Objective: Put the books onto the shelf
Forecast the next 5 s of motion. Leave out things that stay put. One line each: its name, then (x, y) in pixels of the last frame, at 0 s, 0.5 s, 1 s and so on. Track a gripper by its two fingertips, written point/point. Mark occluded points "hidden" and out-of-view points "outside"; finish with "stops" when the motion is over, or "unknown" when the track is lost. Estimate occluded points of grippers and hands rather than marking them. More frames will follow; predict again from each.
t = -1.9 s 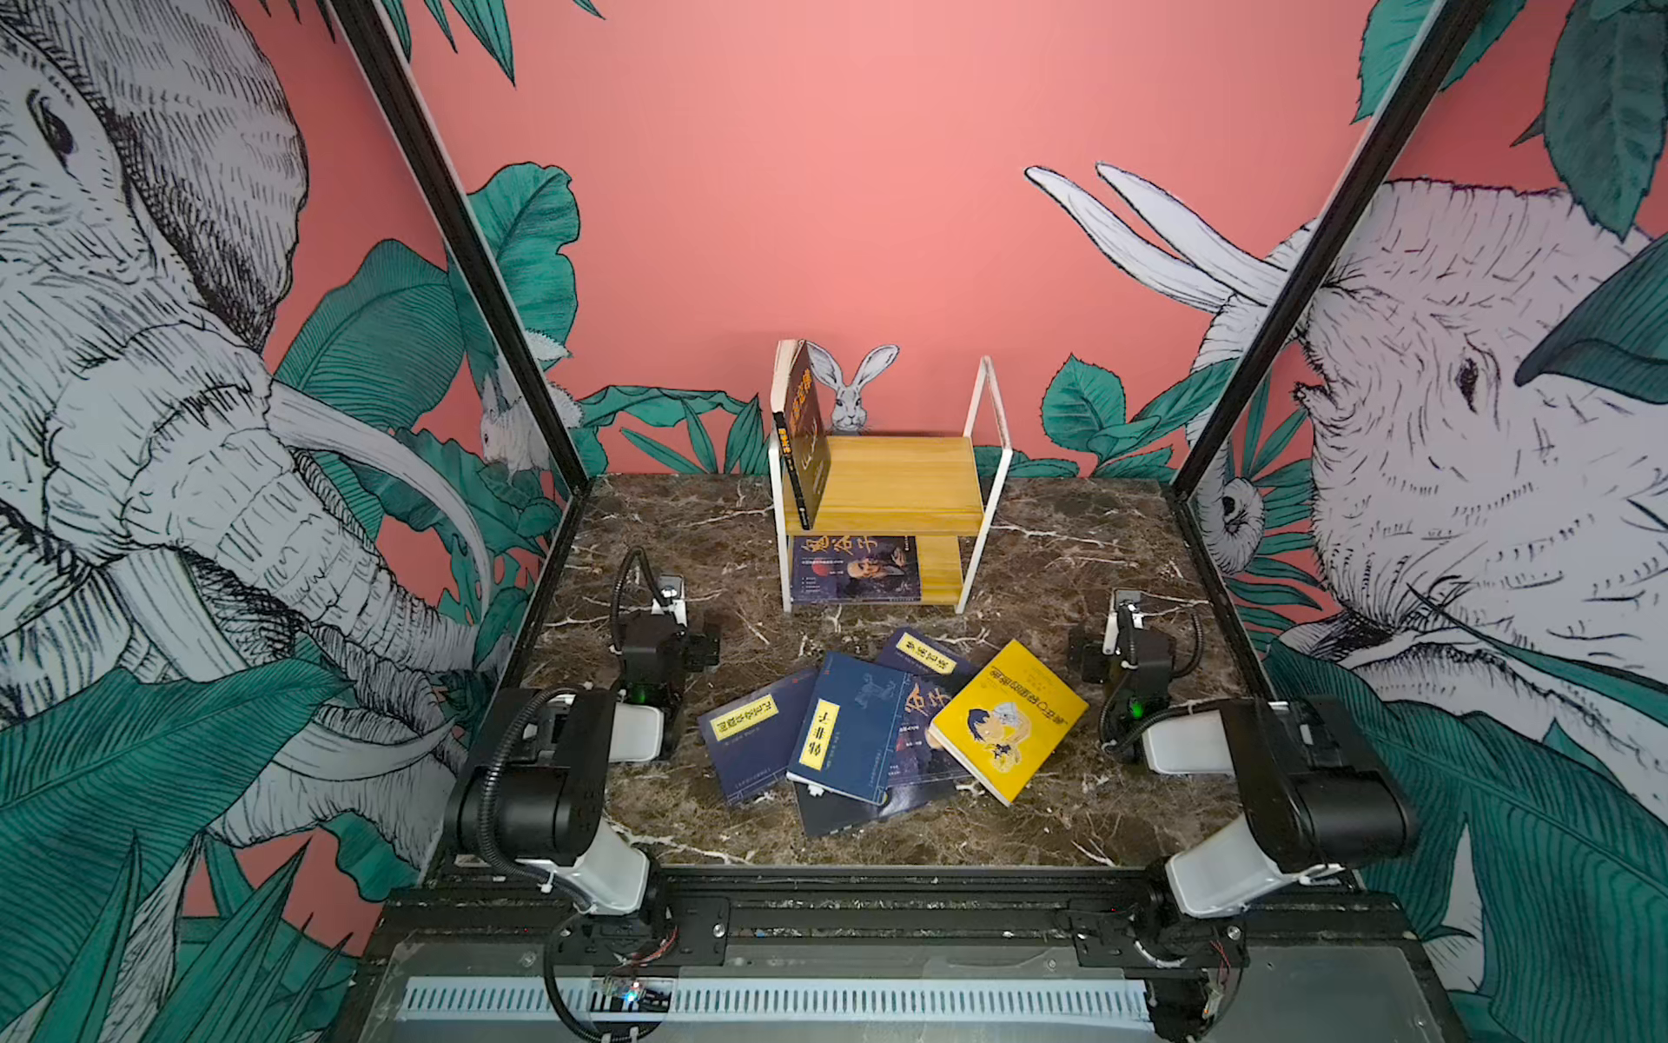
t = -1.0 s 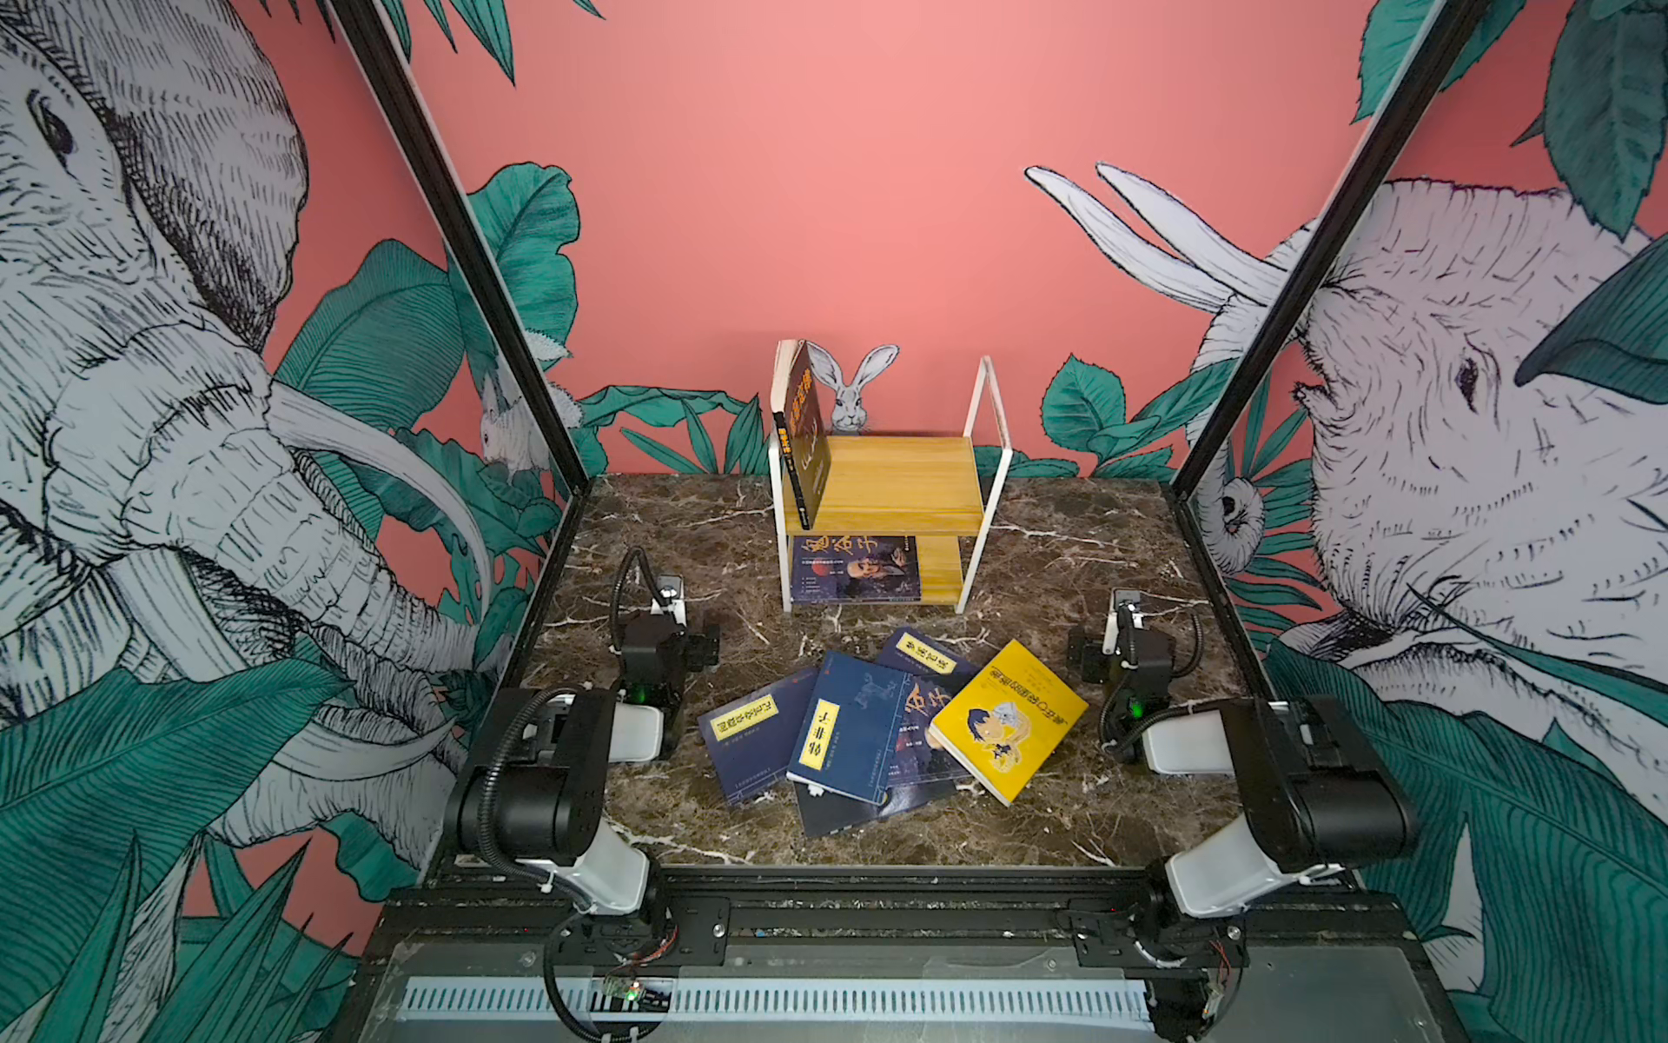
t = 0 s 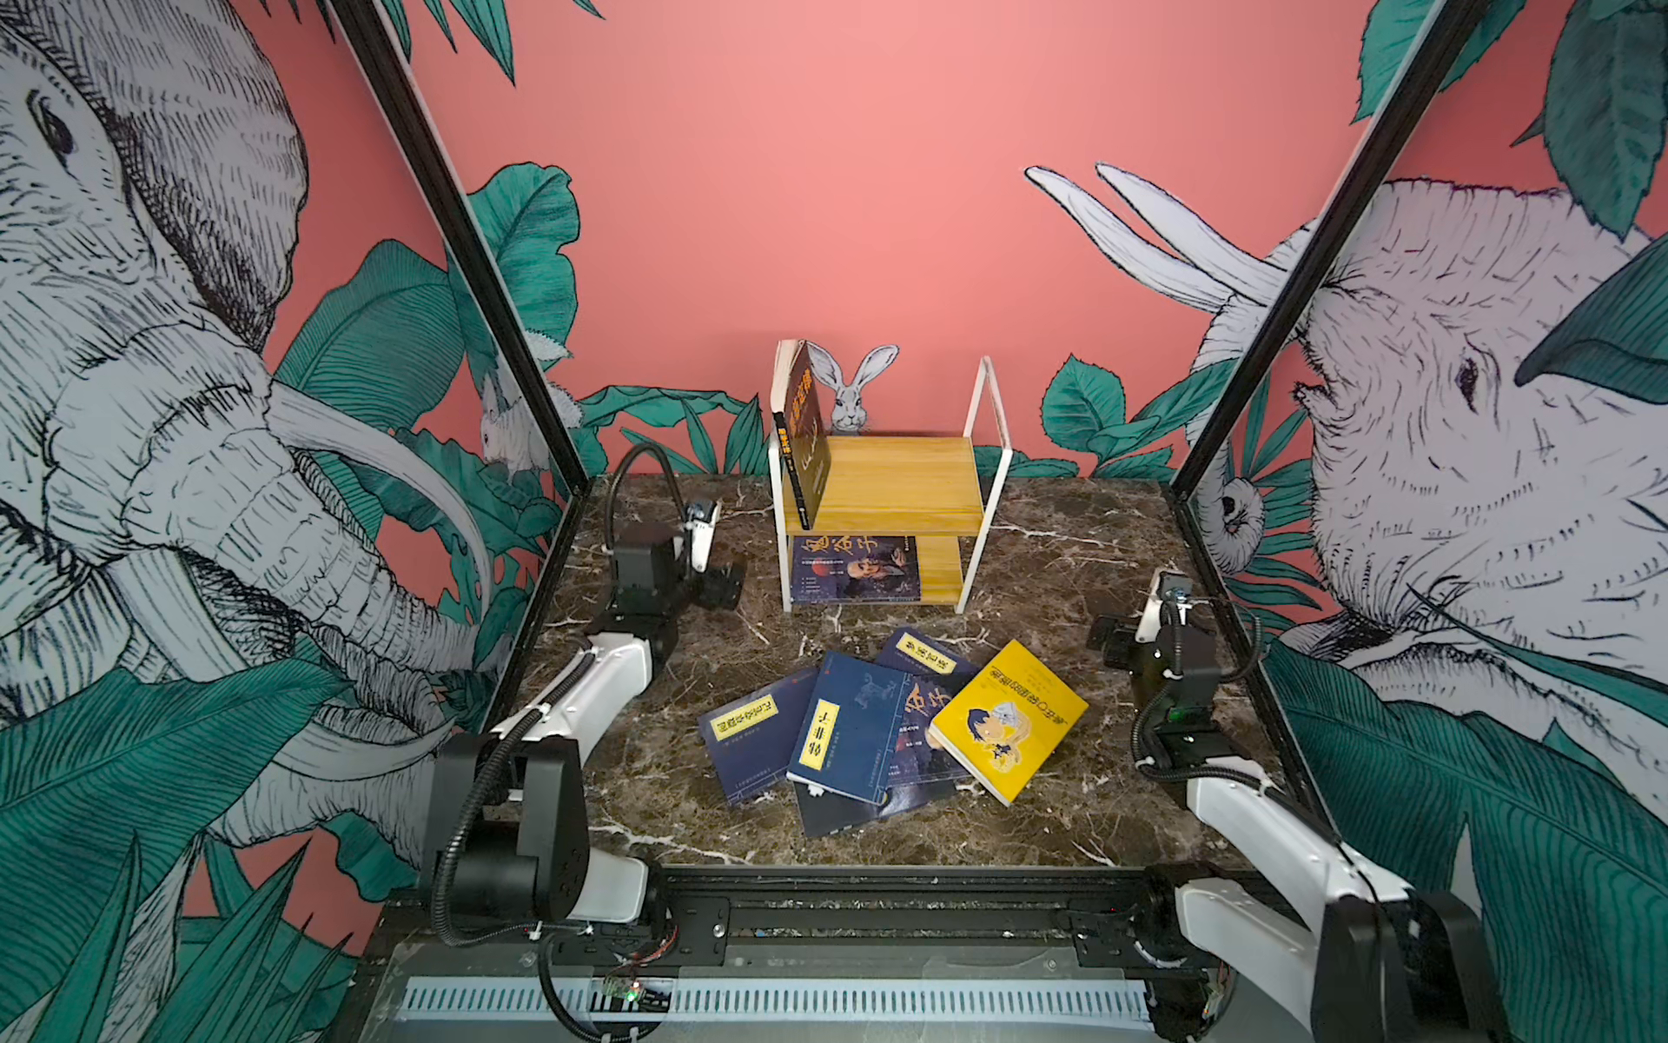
yellow book: (1006, 720) (1006, 720) (1006, 720) (1006, 720) (1009, 720) (1012, 723) (1017, 723) (1014, 708) (988, 661) (935, 639) (885, 634)
left gripper: (740, 568)/(735, 589) (893, 632)/(884, 649) (963, 666)/(953, 682) (976, 676)/(964, 692) (984, 686)/(971, 699) (990, 718)/(978, 723) (989, 721)/(982, 723) (985, 707)/(980, 710) (946, 672)/(941, 677) (886, 657)/(881, 664) (838, 659)/(832, 664)
right gripper: (1095, 615)/(1095, 634) (1063, 660)/(1069, 688) (1035, 697)/(1050, 723) (1023, 712)/(1044, 736) (1022, 717)/(1043, 741) (1025, 717)/(1046, 743) (1032, 711)/(1051, 741) (1060, 685)/(1072, 726) (1111, 671)/(1104, 708) (1092, 640)/(1102, 687) (1038, 634)/(1018, 669)

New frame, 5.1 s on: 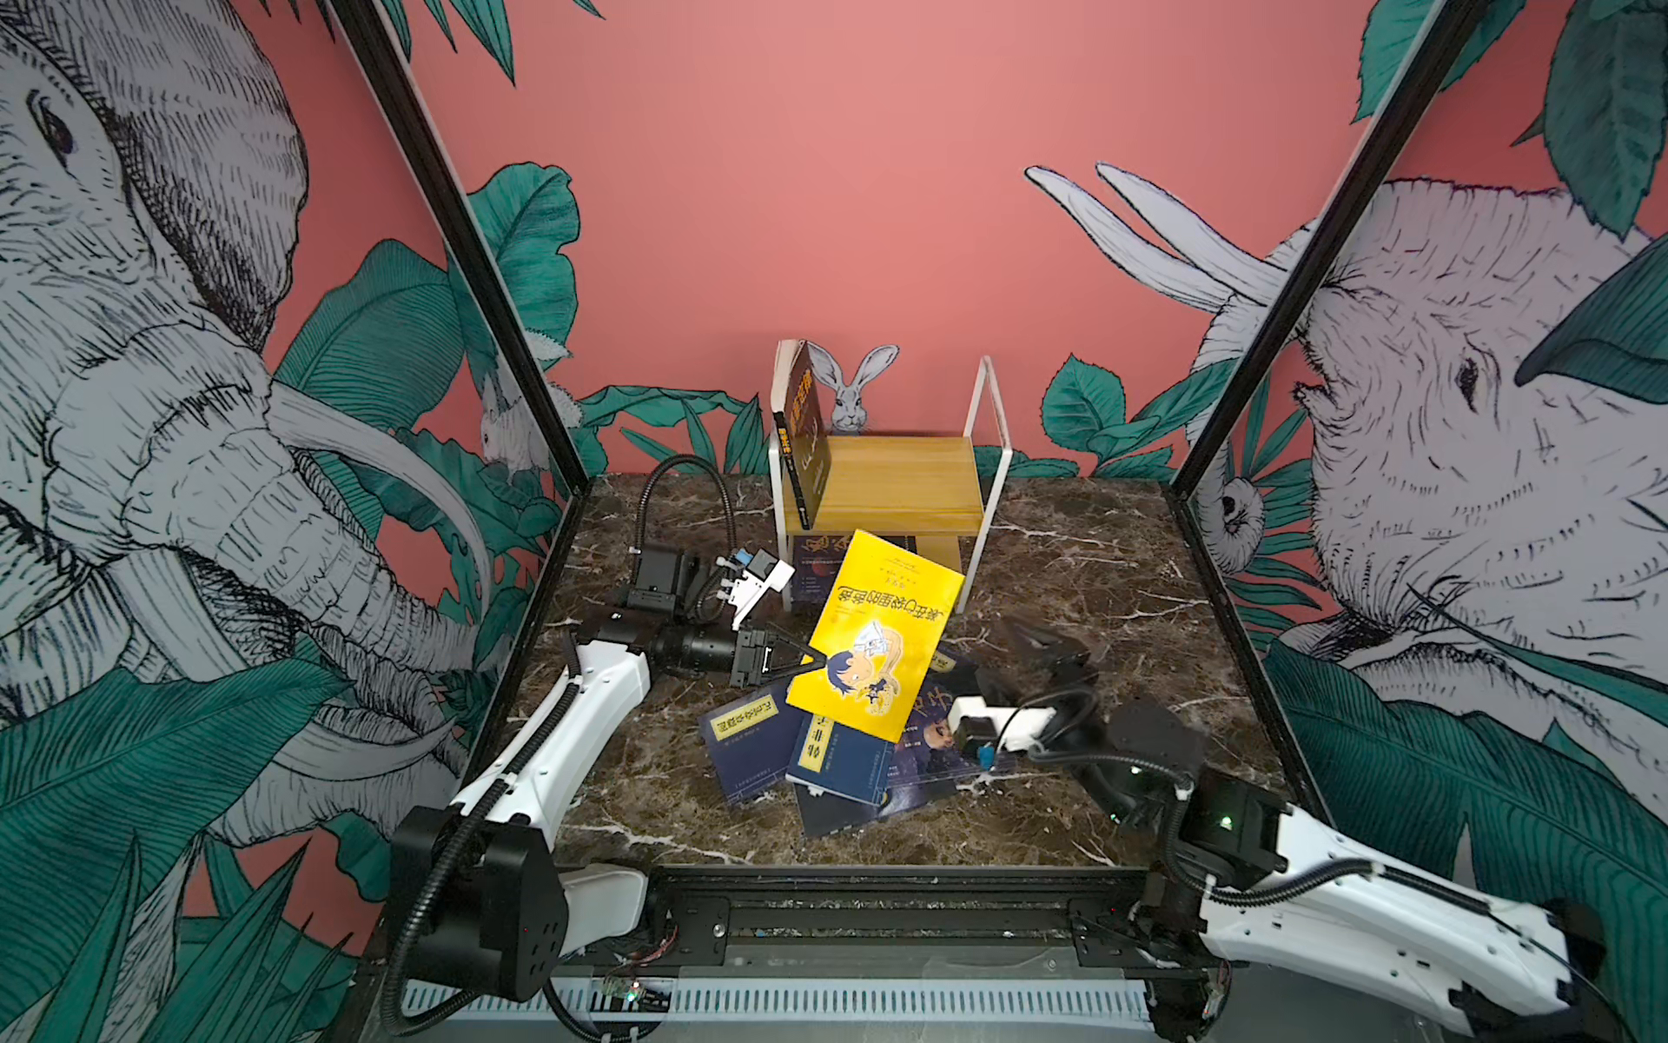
yellow book: (876, 634) (876, 629) (876, 627) (878, 630) (873, 641) (851, 652) (852, 673) (858, 644) (891, 608) (889, 581) (885, 576)
left gripper: (829, 660)/(824, 665) (825, 656)/(820, 664) (824, 656)/(819, 663) (826, 659)/(821, 664) (822, 658)/(817, 669) (819, 665)/(808, 683) (803, 660)/(790, 688) (743, 673)/(730, 701) stops
right gripper: (1027, 634)/(998, 665) (948, 651)/(947, 684) (922, 653)/(929, 685) (902, 644)/(918, 675) (897, 655)/(911, 677) (881, 665)/(894, 682) (878, 688)/(889, 699) (876, 668)/(886, 678) (897, 631)/(904, 641) (891, 601)/(897, 612) (882, 593)/(887, 604)

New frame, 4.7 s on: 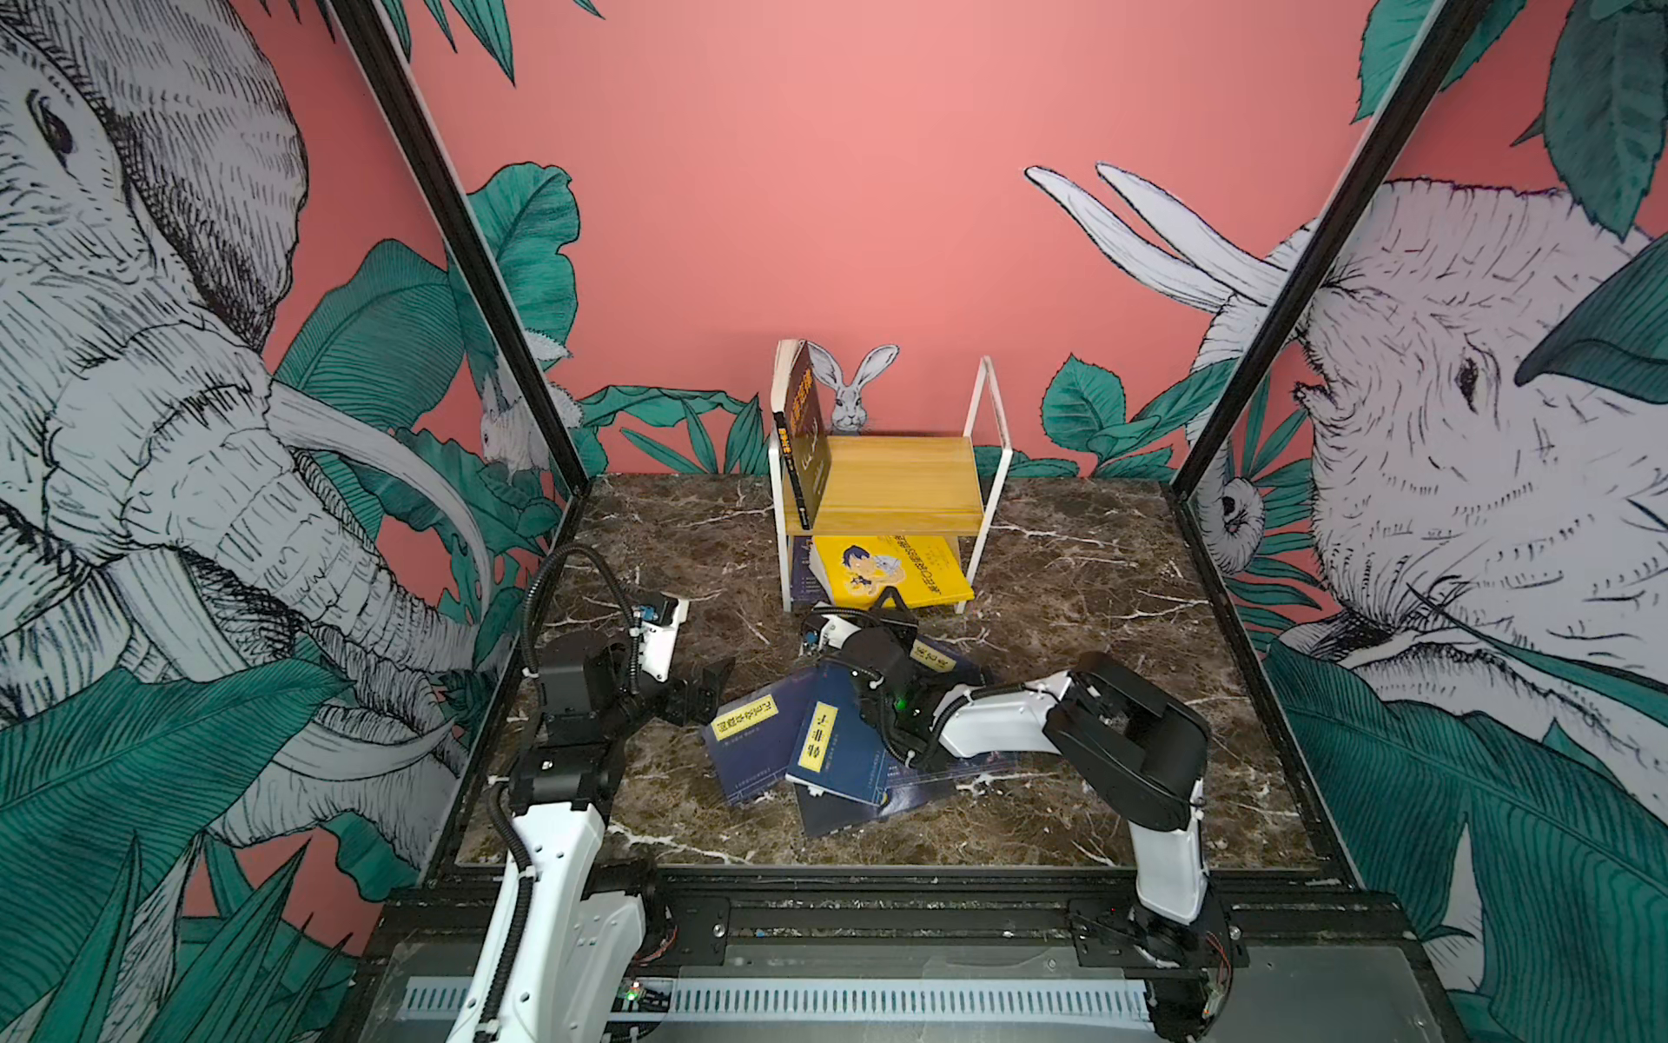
left gripper: (732, 662)/(719, 701) (735, 664)/(721, 701) (735, 665)/(722, 701) (735, 665)/(722, 701) (736, 665)/(723, 701) (740, 668)/(726, 704) (755, 681)/(739, 713) (783, 686)/(768, 709) (807, 663)/(794, 683) (815, 648)/(804, 665) (818, 634)/(808, 649)
right gripper: (889, 589)/(894, 600) (878, 596)/(883, 606) (861, 587)/(866, 601) (855, 582)/(859, 602) (868, 595)/(865, 615) (891, 614)/(884, 633) (933, 639)/(928, 652) (933, 639)/(928, 652) (931, 637)/(926, 650) (926, 630)/(921, 643) (920, 623)/(915, 636)

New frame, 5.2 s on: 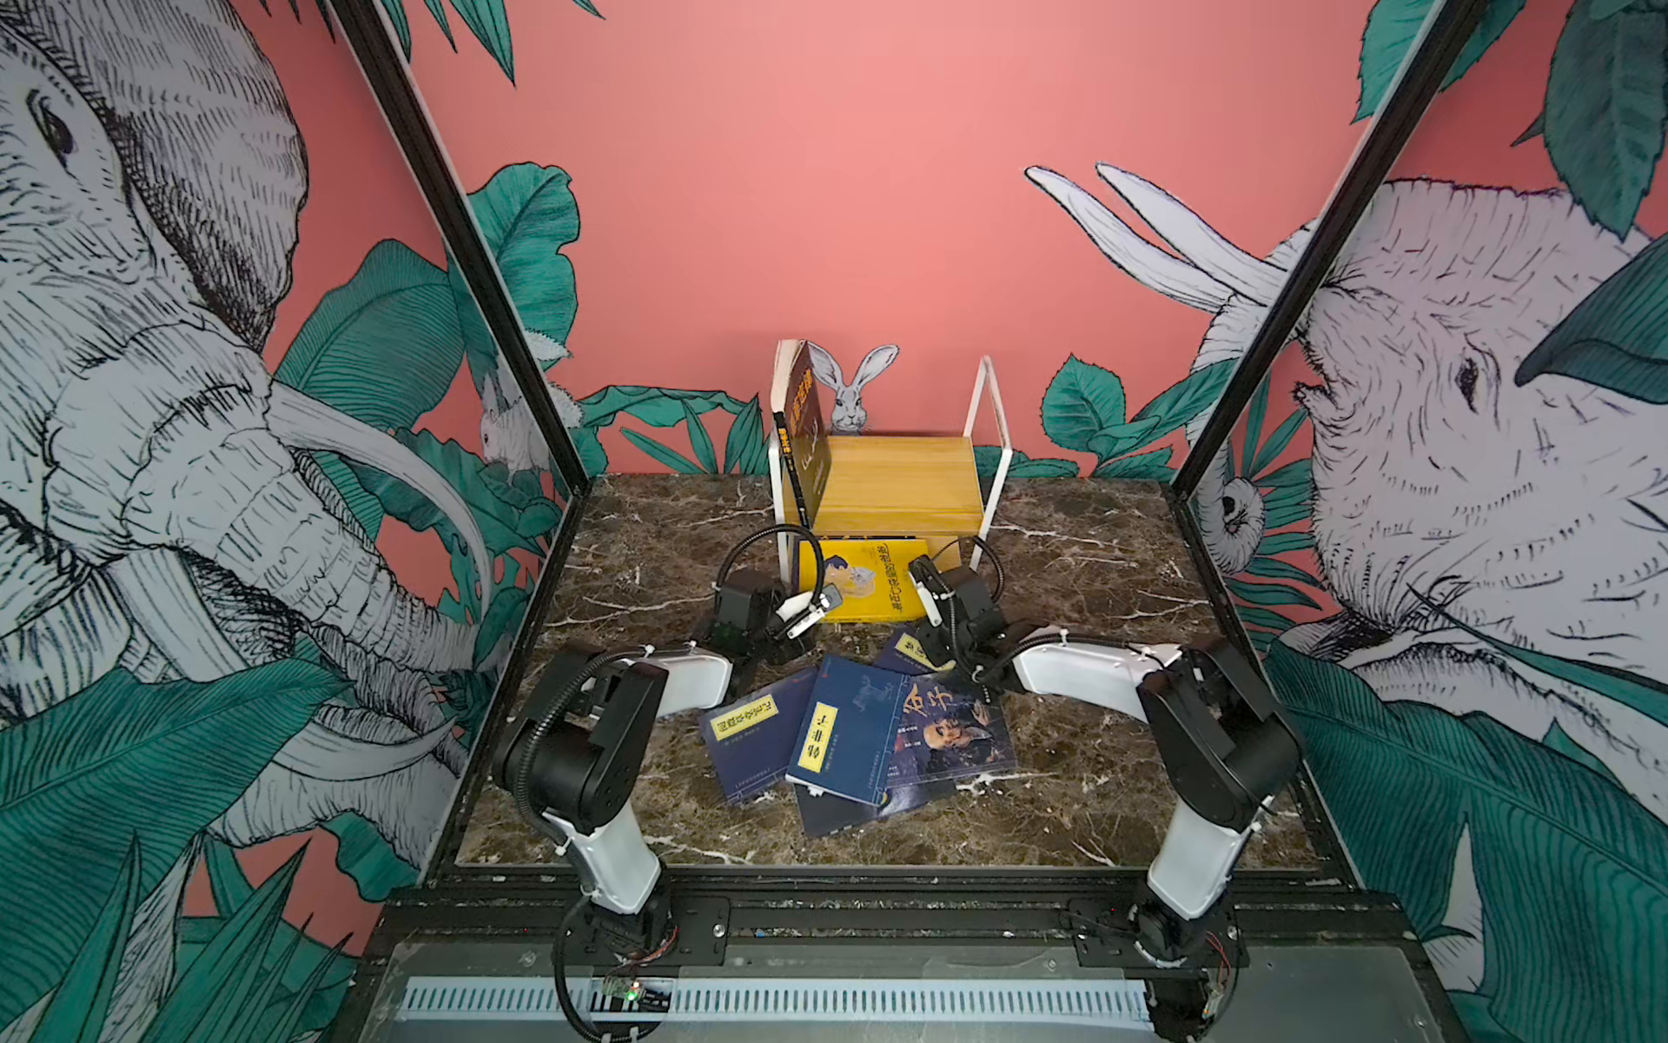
left gripper: (818, 634)/(808, 649) (818, 634)/(808, 649) (805, 626)/(795, 644) (801, 625)/(790, 644) (803, 623)/(792, 641) (797, 613)/(787, 631) (797, 613)/(787, 634) (751, 639)/(739, 667) (735, 654)/(721, 685) stops
right gripper: (920, 623)/(915, 636) (915, 623)/(910, 636) (907, 615)/(902, 628) (918, 624)/(913, 638) (949, 644)/(943, 657) (910, 613)/(904, 626) (902, 608)/(897, 621) (900, 604)/(895, 617) (898, 601)/(893, 614) (897, 600)/(892, 613) (926, 619)/(921, 632)

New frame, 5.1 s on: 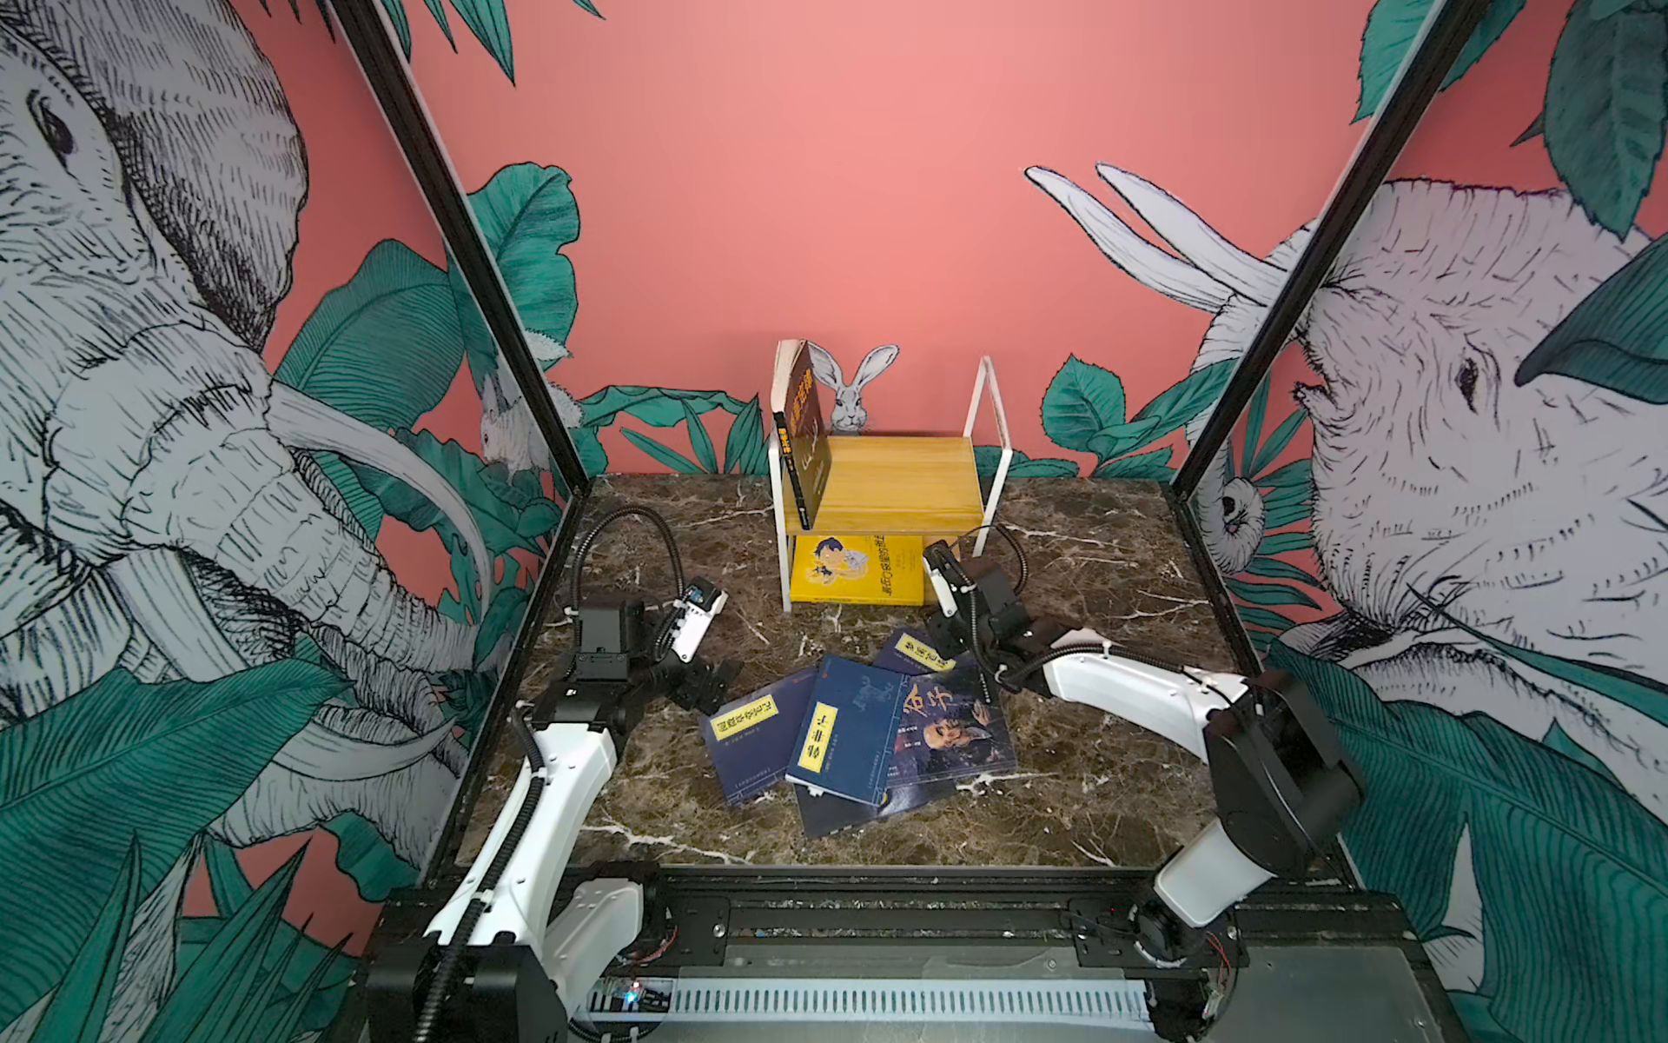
right gripper: (933, 623)/(928, 636) (909, 617)/(903, 630) (895, 607)/(890, 620) (886, 602)/(881, 615) (877, 625)/(872, 638) (857, 625)/(852, 639) (831, 622)/(826, 637) (812, 611)/(807, 627) (814, 610)/(809, 626) (843, 631)/(838, 646) (909, 653)/(906, 672)

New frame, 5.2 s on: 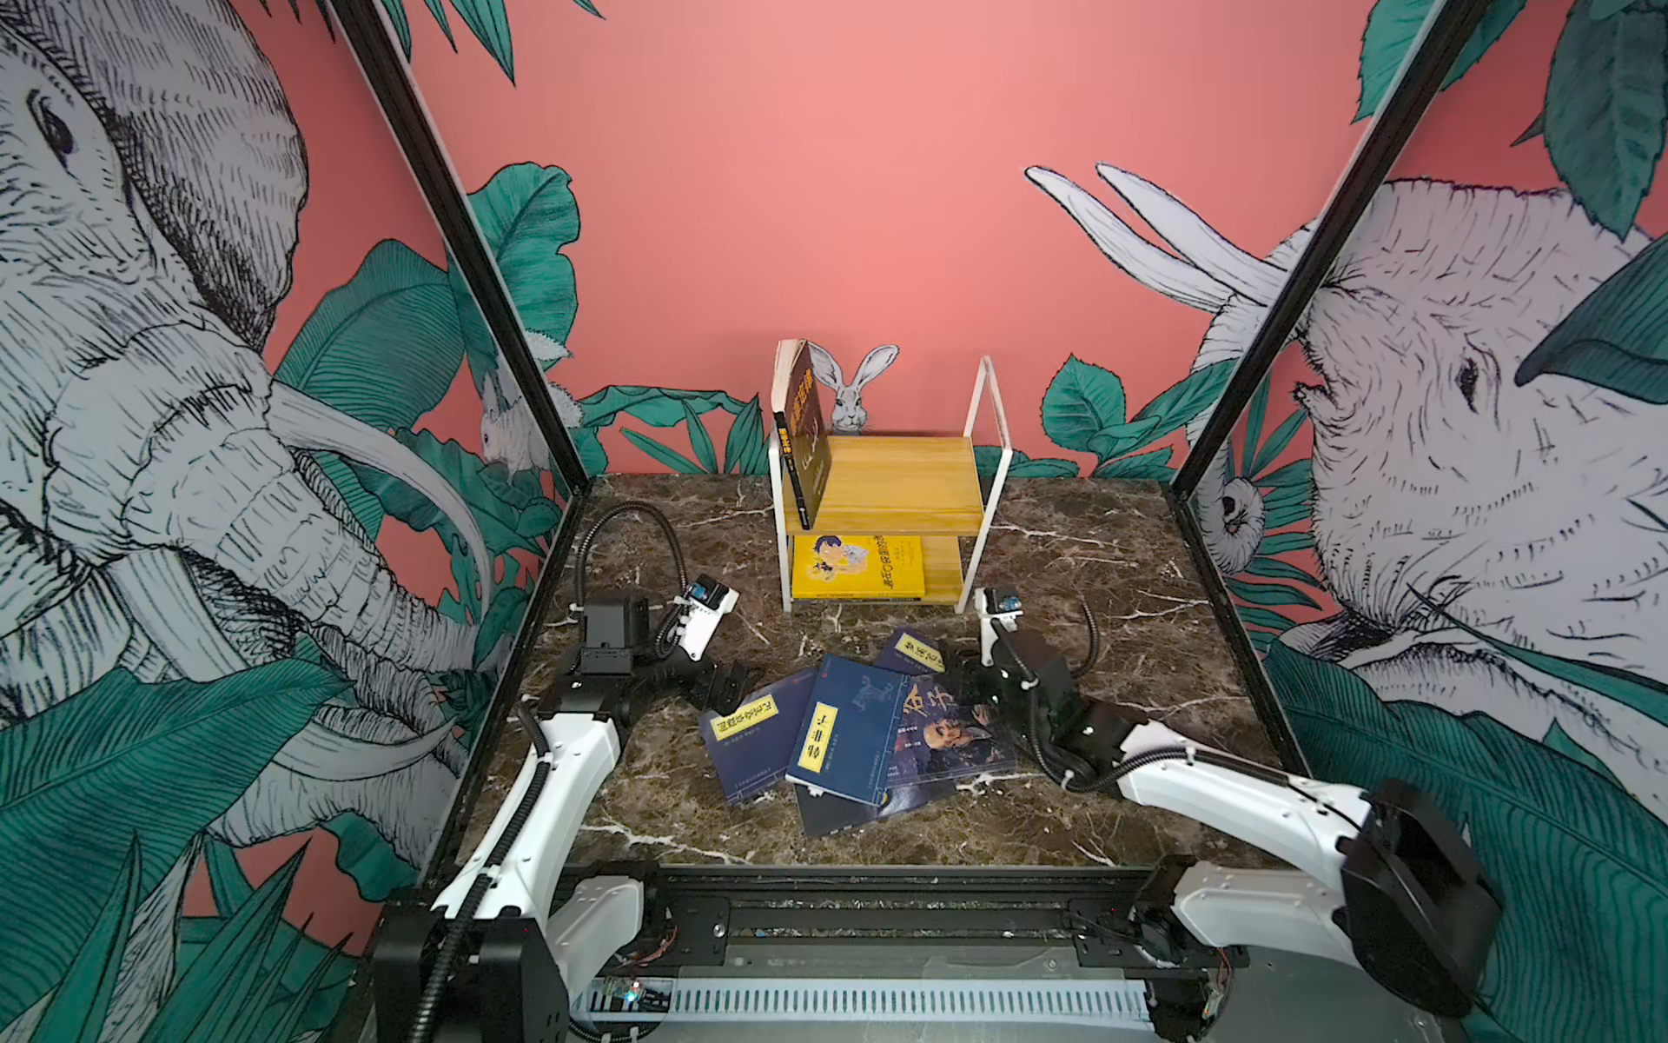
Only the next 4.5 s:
blue book with yellow label: (850, 725) (850, 725) (849, 726) (846, 729) (844, 730) (849, 718) (853, 692) (851, 669) (841, 658) (834, 654)
left gripper: (761, 665)/(745, 699) (791, 673)/(777, 702) (814, 685)/(801, 708) (822, 703)/(808, 717) (815, 702)/(806, 717) (817, 693)/(807, 711) (814, 675)/(805, 694) (816, 662)/(806, 680) (827, 660)/(815, 672) (827, 656)/(818, 665)
right gripper: (946, 662)/(943, 683) (930, 694)/(937, 716) (907, 715)/(922, 739) (869, 716)/(889, 739) (852, 708)/(875, 736) (862, 698)/(881, 723) (868, 672)/(885, 694) (867, 647)/(883, 668) (860, 635)/(875, 655) (852, 634)/(868, 652)

